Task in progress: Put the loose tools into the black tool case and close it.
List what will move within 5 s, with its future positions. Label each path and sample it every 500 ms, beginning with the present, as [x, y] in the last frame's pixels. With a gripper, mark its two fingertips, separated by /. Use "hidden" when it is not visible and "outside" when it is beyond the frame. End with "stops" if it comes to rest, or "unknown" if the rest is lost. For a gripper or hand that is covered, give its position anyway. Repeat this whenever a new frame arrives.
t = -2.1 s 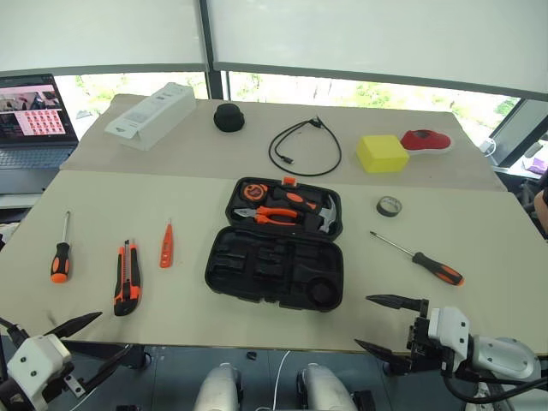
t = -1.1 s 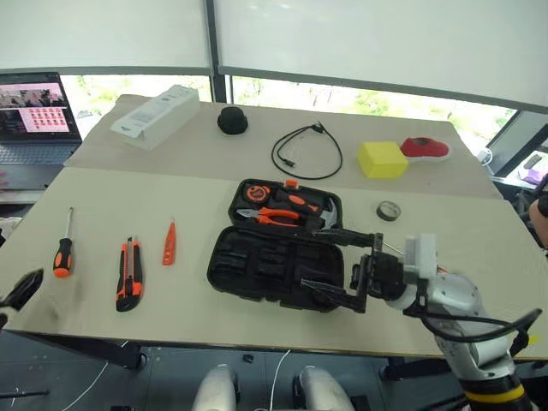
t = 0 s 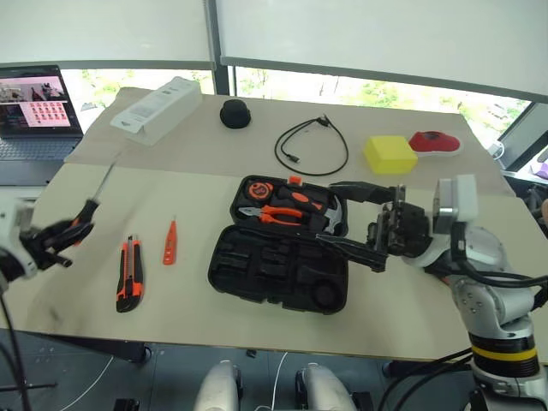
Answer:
black and orange screwdriver: [89, 211] [250, 232] [269, 239] [272, 238] [272, 240] [270, 241] [266, 242] stops
black and orange screwdriver: [433, 265] [433, 265] [433, 265] hidden hidden [433, 265] [430, 263] [425, 258] [417, 247] [382, 235] [309, 244]
left gripper: [79, 220]/[93, 225] [240, 229]/[236, 244] [269, 230]/[263, 243] [275, 218]/[269, 240] [279, 235]/[277, 241] [262, 227]/[263, 242] [224, 234]/[228, 265] [192, 252]/[198, 297] [208, 250]/[213, 298] [212, 250]/[218, 298] [191, 258]/[203, 300]
right gripper: [328, 187]/[315, 236] [350, 208]/[337, 251] [357, 222]/[341, 261] [363, 234]/[347, 273] [367, 236]/[351, 273] [397, 244]/[375, 275] [452, 265]/[423, 291] [490, 281]/[461, 304] [450, 258]/[434, 275] [388, 235]/[385, 247] [313, 241]/[312, 252]

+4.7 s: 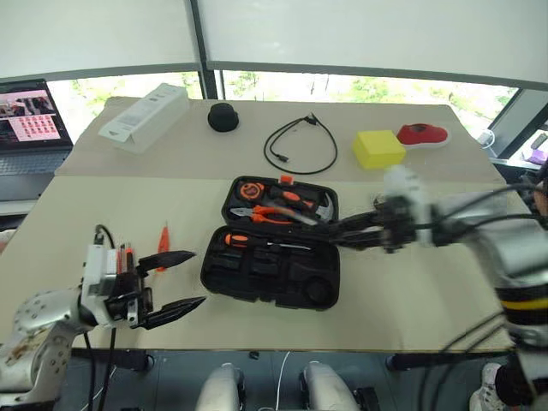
black and orange screwdriver: [324, 227] [300, 255] [295, 256] [294, 257] [294, 258] [293, 257] [295, 257] [296, 258] [295, 258] [298, 258] [300, 258]
orange voltage tester pen: [164, 249] [168, 245] [166, 245] [166, 245] [166, 246] [165, 247] [167, 246] [169, 245] [166, 246] [195, 245] [224, 244]
roll of black tape: [384, 203] [393, 204] [391, 203] [391, 203] [390, 204] [390, 204] [391, 205] [392, 206] [390, 205] [394, 206] [398, 207]
left gripper: [196, 253]/[206, 297] [188, 261]/[201, 302] [190, 259]/[204, 300] [191, 255]/[206, 296] [191, 254]/[206, 294] [180, 257]/[198, 294] [104, 291]/[136, 310] [15, 320]/[61, 316] [164, 241]/[167, 248] [191, 240]/[192, 251] [218, 240]/[216, 253]
right gripper: [330, 226]/[329, 241] [301, 251]/[301, 260] [294, 251]/[295, 260] [286, 249]/[286, 255] [282, 248]/[280, 253] [280, 244]/[278, 250] [311, 238]/[307, 258] [368, 242]/[360, 283] [346, 194]/[336, 238] [352, 203]/[342, 246] [359, 212]/[349, 254]

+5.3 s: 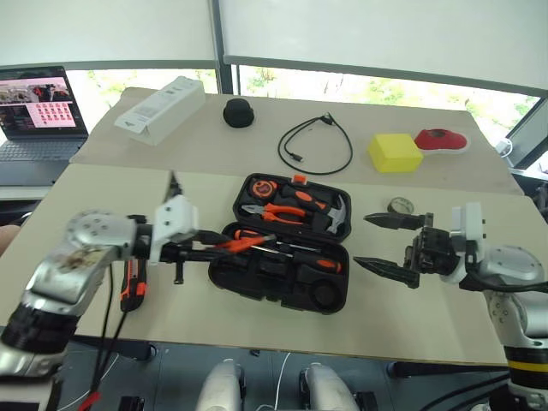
orange voltage tester pen: [241, 244] [253, 255] [255, 257] [254, 254] stops
left gripper: [235, 240]/[231, 254] [247, 249]/[244, 262] [249, 251]/[244, 262] [249, 249]/[244, 261] [251, 246]/[246, 260] [262, 235]/[257, 251] [261, 244]/[259, 251] [258, 254]/[256, 260] [253, 254]/[251, 260] [251, 249]/[250, 255] [254, 250]/[253, 255]
right gripper: [363, 218]/[353, 259] [363, 226]/[351, 267] [361, 231]/[349, 272] [359, 228]/[346, 269] [357, 227]/[344, 267] [354, 231]/[342, 271] [353, 231]/[341, 270] stops

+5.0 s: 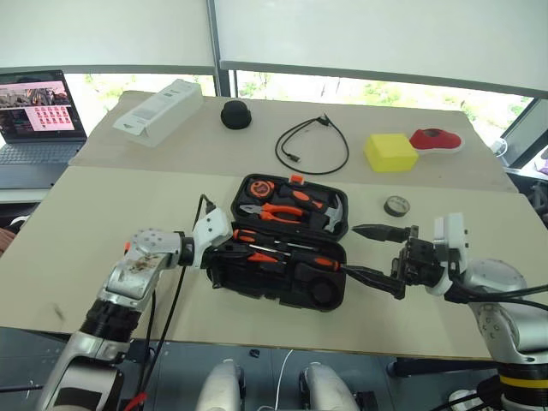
orange and black utility knife: [133, 275] [131, 276] [138, 272] [166, 260] [194, 248] [236, 258] [247, 272] [255, 279] [258, 283] stops
left gripper: [254, 250]/[253, 255] [131, 288]/[155, 288] [30, 324]/[75, 321] [97, 292]/[126, 298] [164, 261]/[176, 276] [225, 251]/[226, 277] [237, 261]/[232, 281] [245, 263]/[238, 281] [249, 258]/[244, 276] [262, 269]/[260, 275] [265, 272]/[262, 277]
right gripper: [352, 228]/[339, 267] [350, 240]/[342, 286] [347, 250]/[343, 300] [350, 241]/[345, 291] [353, 232]/[348, 281] [362, 235]/[356, 284] [372, 252]/[364, 301] [375, 255]/[366, 302] [374, 248]/[361, 291] [374, 247]/[359, 289] [375, 242]/[358, 283]

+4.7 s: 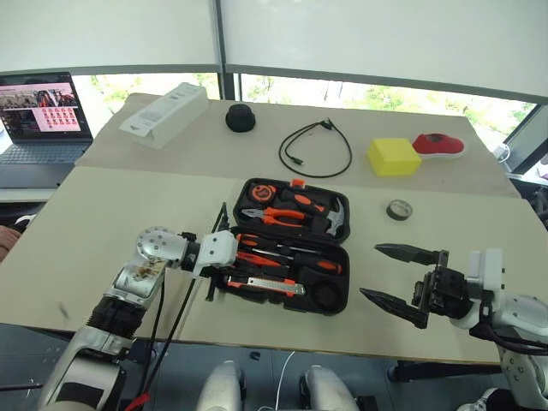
roll of black tape: [399, 210] [398, 210] [392, 207] [392, 205] [394, 205] [378, 199] [345, 229] [321, 286] [323, 294] stops
left gripper: [265, 271]/[262, 277] [265, 273]/[262, 277] [204, 232]/[214, 255] [202, 210]/[215, 243] [218, 209]/[231, 244] [219, 223]/[229, 262] [219, 247]/[223, 291] [219, 265]/[221, 313] [209, 257]/[214, 297] [181, 228]/[190, 237] [216, 247]/[215, 253]
right gripper: [374, 247]/[359, 289] [375, 240]/[358, 279] [447, 250]/[415, 273] [443, 216]/[413, 235] [402, 198]/[386, 214] [376, 198]/[367, 209] [346, 231]/[340, 241] [323, 290]/[318, 302] [328, 284]/[326, 300] [346, 249]/[346, 256] [346, 256]/[347, 264]

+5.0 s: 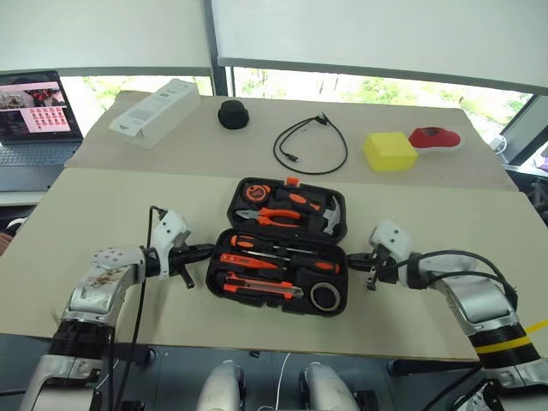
black and orange screwdriver: [266, 246] [277, 255] [272, 254] [272, 254] [274, 254] [273, 258] hidden hidden hidden hidden hidden
black and orange screwdriver: [301, 261] [313, 269] [309, 268] [309, 268] [310, 267] [310, 269] hidden hidden hidden hidden hidden
orange voltage tester pen: [249, 262] [261, 274] [257, 274] [257, 274] [259, 273] [259, 278] hidden hidden hidden hidden hidden
orange and black utility knife: [259, 286] [274, 299] [270, 298] [270, 298] [271, 297] [274, 302] [272, 310] hidden hidden hidden hidden
roll of black tape: [325, 297] [343, 302] [339, 301] [340, 301] [341, 300] [344, 300] [343, 304] hidden hidden hidden hidden
black tool case: [280, 248] [293, 256] [289, 255] [289, 254] [290, 253] [290, 250] [291, 270] [288, 287] [284, 280] [277, 261] [271, 245]
left gripper: [216, 247]/[215, 253] [224, 259]/[223, 266] [191, 241]/[206, 253] [247, 218]/[247, 225] [244, 217]/[244, 223] [232, 219]/[234, 225] [207, 243]/[215, 253] [194, 249]/[207, 265] [215, 240]/[219, 247] [221, 237]/[221, 242] [217, 229]/[218, 234]
right gripper: [346, 256]/[347, 264] [358, 259]/[359, 266] [367, 238]/[355, 250] [339, 219]/[337, 226] [343, 220]/[341, 227] [347, 219]/[347, 225] [363, 243]/[360, 256] [365, 265]/[357, 283] [337, 295]/[333, 305] [322, 277]/[321, 283] [319, 249]/[319, 253]

